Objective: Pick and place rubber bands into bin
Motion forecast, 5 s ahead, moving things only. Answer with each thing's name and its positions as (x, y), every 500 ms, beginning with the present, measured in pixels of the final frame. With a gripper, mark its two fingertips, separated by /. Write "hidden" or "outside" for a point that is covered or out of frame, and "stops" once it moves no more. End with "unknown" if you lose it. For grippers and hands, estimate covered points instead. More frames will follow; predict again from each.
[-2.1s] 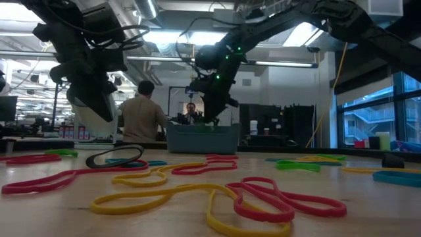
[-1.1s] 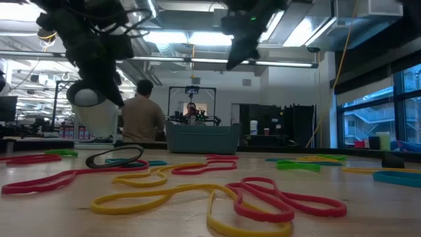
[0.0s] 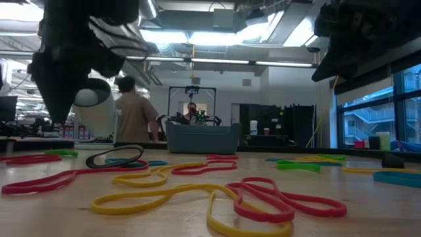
red rubber band: (28, 159) (28, 159) (36, 156) (107, 139) (178, 121) hidden hidden hidden hidden hidden hidden
robot's left gripper: (56, 124)/(59, 125) (36, 162)/(46, 167) (53, 149)/(53, 149) (140, 68)/(140, 68) (207, 81)/(207, 81) (204, 135)/(204, 135) (201, 126)/(204, 126) (178, 87)/(179, 86) (117, 82)/(117, 82) (83, 97)/(83, 97) (68, 99)/(68, 99)
robot's right gripper: (314, 79)/(314, 79) (315, 79)/(315, 79) (315, 79)/(314, 79) (310, 75)/(310, 75) (304, 76)/(304, 77) (301, 78)/(301, 78) (301, 78)/(301, 79) (301, 78)/(301, 78) (296, 66)/(296, 66) (288, 73)/(288, 73) (269, 90)/(273, 94)

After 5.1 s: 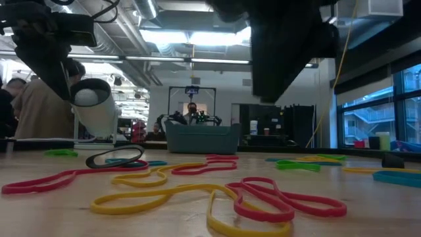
long red rubber band: (282, 199) (282, 198) (283, 196) (261, 129) (231, 107) (207, 113) hidden hidden hidden hidden hidden
robot's left gripper: (67, 98)/(67, 98) (67, 98)/(67, 98) (70, 97)/(70, 97) (84, 89)/(84, 89) (99, 94)/(99, 94) (121, 85)/(121, 85) (123, 85)/(123, 85) (120, 88)/(120, 88) (118, 89)/(118, 89) (111, 89)/(111, 89) (89, 90)/(89, 90)
robot's right gripper: (261, 100)/(268, 105) (266, 182)/(282, 180) (282, 173)/(282, 173) (270, 70)/(270, 70) (222, 74)/(222, 74) (205, 109)/(205, 109) (210, 138)/(211, 138) (212, 136)/(217, 137) (215, 115)/(222, 117) (232, 84)/(233, 84) (288, 69)/(288, 69)

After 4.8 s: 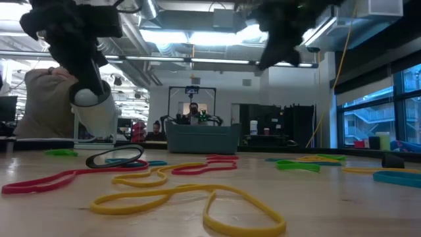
long yellow rubber band: hidden hidden hidden hidden hidden (89, 107) (194, 104) (210, 100) hidden hidden hidden
robot's left gripper: (100, 95)/(100, 95) (58, 82)/(58, 82) outside outside outside (104, 57)/(104, 57) (191, 63)/(191, 63) (208, 94)/(208, 94) (205, 138)/(205, 138) (206, 128)/(207, 129) (199, 91)/(203, 88)
robot's right gripper: (260, 68)/(260, 69) (318, 77)/(318, 77) (330, 74)/(329, 74) (328, 71)/(328, 72) (328, 71)/(328, 72) (324, 70)/(324, 71) (313, 74)/(312, 74) (293, 82)/(293, 82) (285, 83)/(286, 84) (285, 84)/(285, 85) (290, 89)/(290, 89)

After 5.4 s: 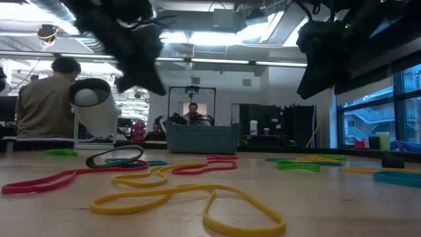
robot's left gripper: (163, 96)/(163, 96) (137, 103)/(137, 103) (134, 102)/(134, 102) (133, 100)/(133, 100) (134, 100)/(134, 100) (139, 94)/(139, 94) (142, 94)/(142, 94) (145, 95)/(145, 95) (141, 80)/(141, 80) (142, 77)/(142, 77) (145, 78)/(145, 78)
robot's right gripper: (299, 95)/(302, 99) (381, 119)/(391, 123) outside outside outside outside outside outside (379, 71)/(379, 71) (237, 56)/(237, 56) (193, 107)/(193, 107)

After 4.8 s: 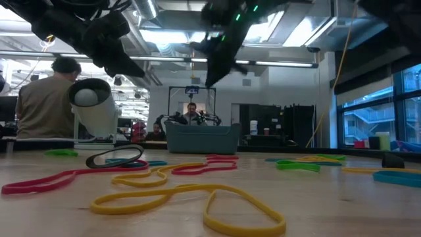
green rubber band: (61, 153) (61, 153) (61, 153) (61, 153) (62, 153) (62, 153) (86, 138) (134, 106) (182, 75) (207, 110) (218, 127)
robot's left gripper: (144, 76)/(144, 76) (144, 81)/(144, 81) (144, 80)/(144, 80) (131, 93)/(131, 91) (96, 123)/(95, 118) (69, 156)/(66, 157) (80, 148)/(80, 148) (133, 107)/(133, 107) (188, 77)/(189, 77) (218, 108)/(218, 108) (221, 130)/(224, 129)
robot's right gripper: (206, 87)/(206, 87) (185, 129)/(186, 129) (194, 127)/(201, 129) (210, 102)/(214, 104) (236, 83)/(238, 85) (263, 77)/(264, 78) (304, 81)/(304, 82) (333, 79)/(333, 79) (320, 87)/(320, 87) (309, 93)/(309, 93) (304, 96)/(304, 96)

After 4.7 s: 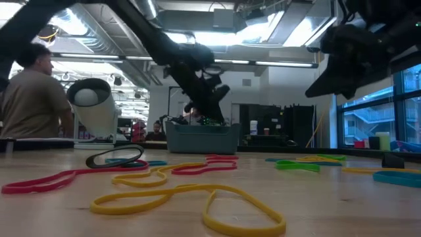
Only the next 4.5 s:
small red rubber band: (222, 157) (222, 157) (222, 157) (222, 157) (222, 157) (222, 157) (222, 157) (222, 157) (225, 154) (233, 92)
robot's left gripper: (223, 123)/(223, 123) (222, 129)/(227, 128) (217, 137)/(224, 135) (223, 94)/(223, 94) (188, 79)/(188, 79) (148, 72)/(148, 72) (133, 60)/(133, 60) (129, 57)/(129, 57) (130, 58)/(130, 58) (136, 62)/(136, 62)
robot's right gripper: (306, 95)/(306, 95) (304, 97)/(304, 97) (305, 96)/(305, 97) (306, 98)/(306, 98) (305, 96)/(305, 96) (275, 78)/(275, 78) (225, 116)/(230, 117) (210, 147)/(223, 148) (228, 157)/(229, 157) (236, 81)/(236, 81)

